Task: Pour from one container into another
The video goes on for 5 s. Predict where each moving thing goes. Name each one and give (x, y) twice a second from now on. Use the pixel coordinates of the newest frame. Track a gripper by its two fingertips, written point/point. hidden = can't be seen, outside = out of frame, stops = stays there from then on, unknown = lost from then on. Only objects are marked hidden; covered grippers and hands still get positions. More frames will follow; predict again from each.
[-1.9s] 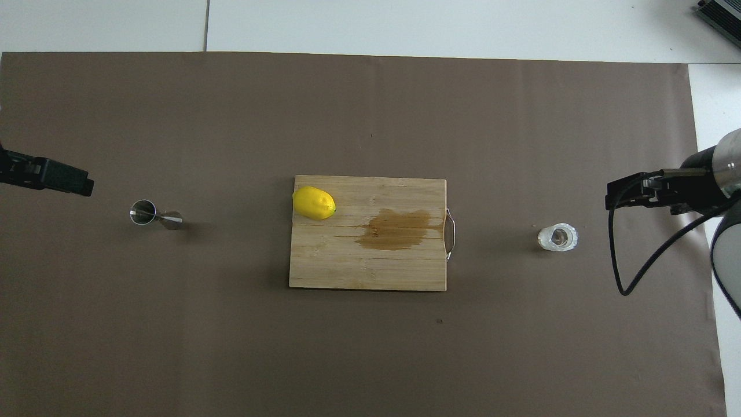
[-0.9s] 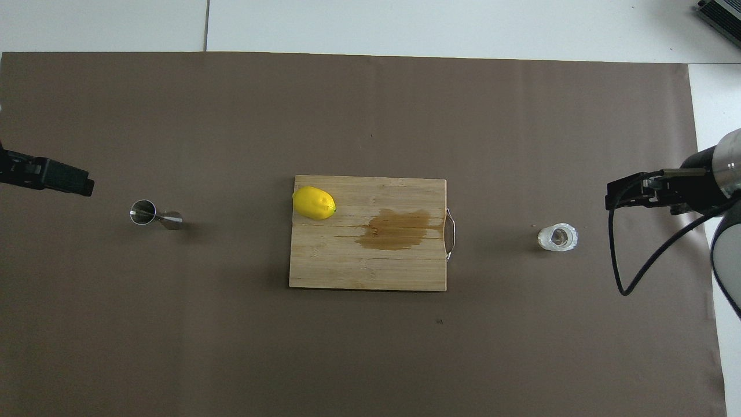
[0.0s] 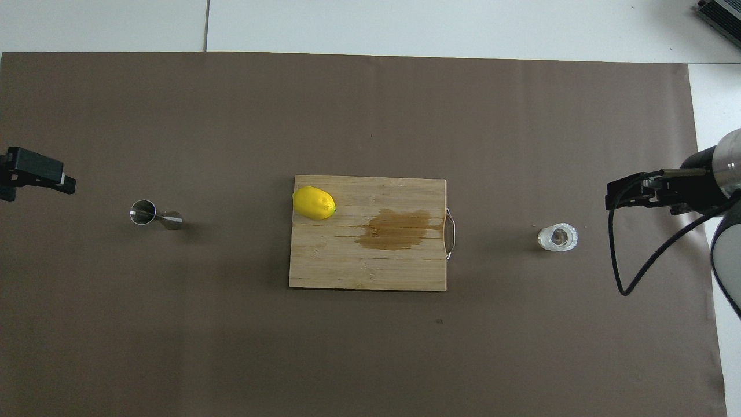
robot's left gripper: (56, 190)/(2, 207) (49, 191)/(11, 231) (47, 190)/(33, 240) (73, 193)/(68, 242) (102, 195)/(102, 239) (118, 198)/(118, 241) (142, 197)/(143, 240) (146, 194)/(148, 237) stops

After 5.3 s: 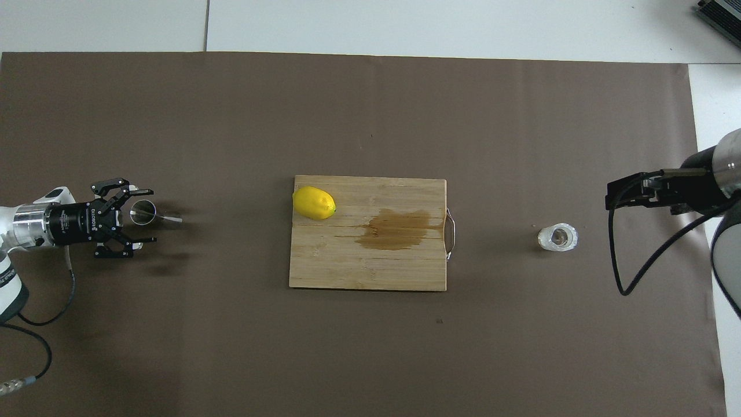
steel jigger: (155, 215) (155, 215) (155, 215) (154, 214) (150, 207) (177, 191) (209, 173) (274, 175) (327, 183) (362, 198) (385, 217)
robot's left gripper: (149, 192)/(152, 236) (151, 193)/(154, 232) (155, 201)/(157, 223) (155, 199)/(156, 221) (150, 190)/(153, 212) (154, 168)/(156, 192) (206, 151)/(210, 176) (288, 153)/(298, 176) (350, 168)/(363, 189) (374, 186)/(389, 206) (385, 199)/(398, 218)

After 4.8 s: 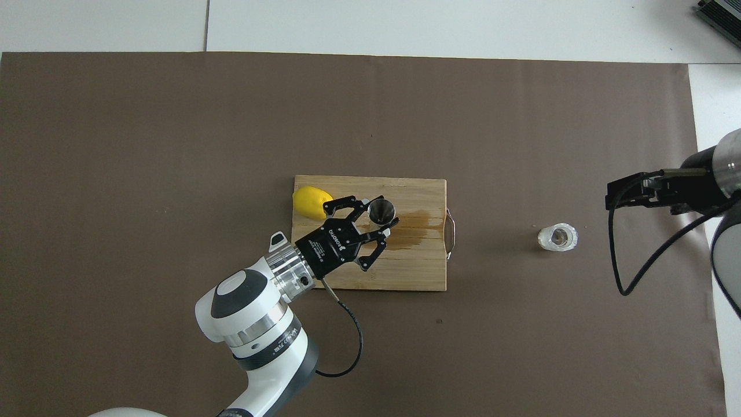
steel jigger: (382, 214) (389, 223) (391, 227) (391, 229) stops
robot's left gripper: (382, 196)/(396, 215) (389, 205)/(402, 224) (391, 210)/(403, 229) (392, 212)/(404, 230) (389, 211)/(404, 234) (378, 206)/(402, 243) (369, 204)/(392, 241) (369, 203)/(387, 243) (353, 190)/(370, 232) (329, 178)/(341, 223) (293, 162)/(299, 209)

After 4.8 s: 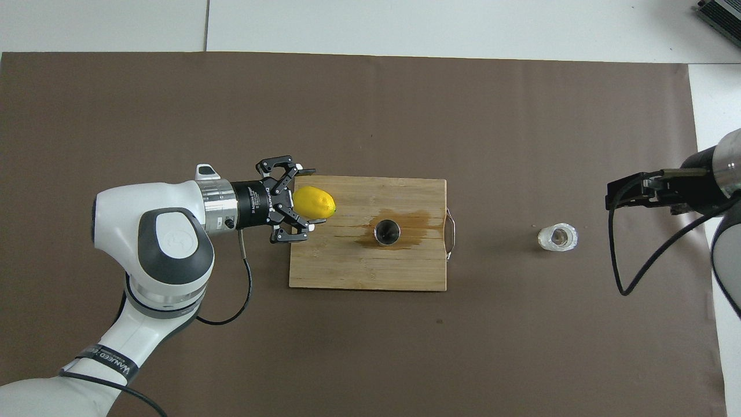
robot's left gripper: (306, 167)/(316, 213) (264, 157)/(264, 204) (216, 147)/(204, 195) (187, 144)/(161, 188) (156, 146)/(111, 178) (110, 158)/(49, 171) (89, 182)/(23, 182) stops
robot's right gripper: (672, 207)/(610, 203) (671, 207)/(610, 203) (670, 207)/(608, 204) (663, 206)/(608, 218) (651, 208)/(611, 237) (615, 213)/(596, 251) (590, 218)/(584, 259) (579, 218)/(576, 258) (567, 219)/(565, 258) (558, 226)/(557, 249) (552, 225)/(551, 245)

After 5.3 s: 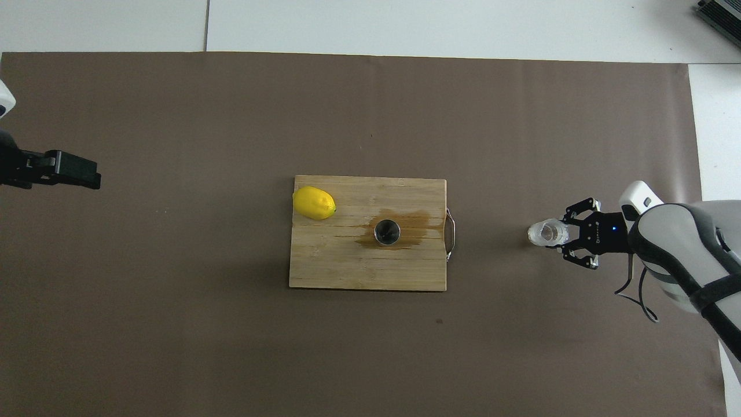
clear shot glass: (548, 233) (537, 220) (484, 200) (451, 196) (414, 206) (409, 214) hidden hidden (416, 213) (413, 216) (416, 221)
robot's left gripper: (92, 179)/(28, 180) (77, 180)/(10, 180) stops
robot's right gripper: (544, 219)/(543, 239) (523, 203)/(521, 224) (489, 192)/(485, 213) (456, 188)/(450, 211) (426, 197)/(421, 221) (424, 203)/(422, 227) (424, 204)/(424, 227) (420, 201)/(421, 225) (419, 201)/(421, 224) (420, 204)/(422, 227) (423, 210)/(426, 232)

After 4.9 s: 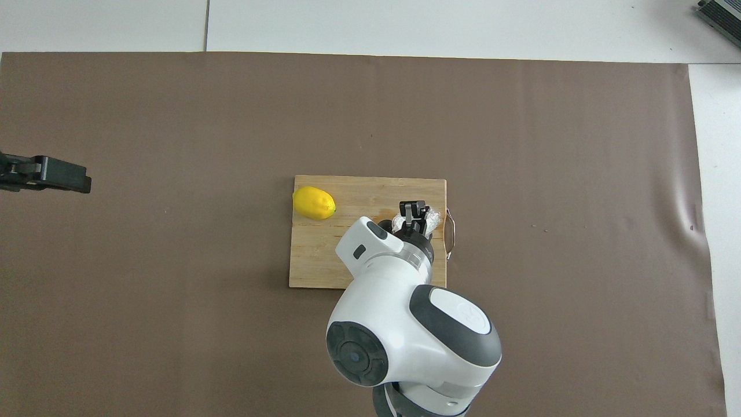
clear shot glass: (416, 221) (417, 221) (417, 224) (416, 225) (414, 223) (419, 218) (432, 214) (466, 208) (504, 212) (512, 228) (526, 237)
robot's right gripper: (424, 208)/(426, 230) (424, 207)/(428, 229) (423, 210)/(427, 232) (423, 210)/(427, 232) (422, 211)/(424, 234) (426, 208)/(424, 231) (438, 205)/(435, 229) (479, 195)/(476, 218) (512, 203)/(511, 225) (514, 218)/(514, 239) (527, 228)/(529, 247)

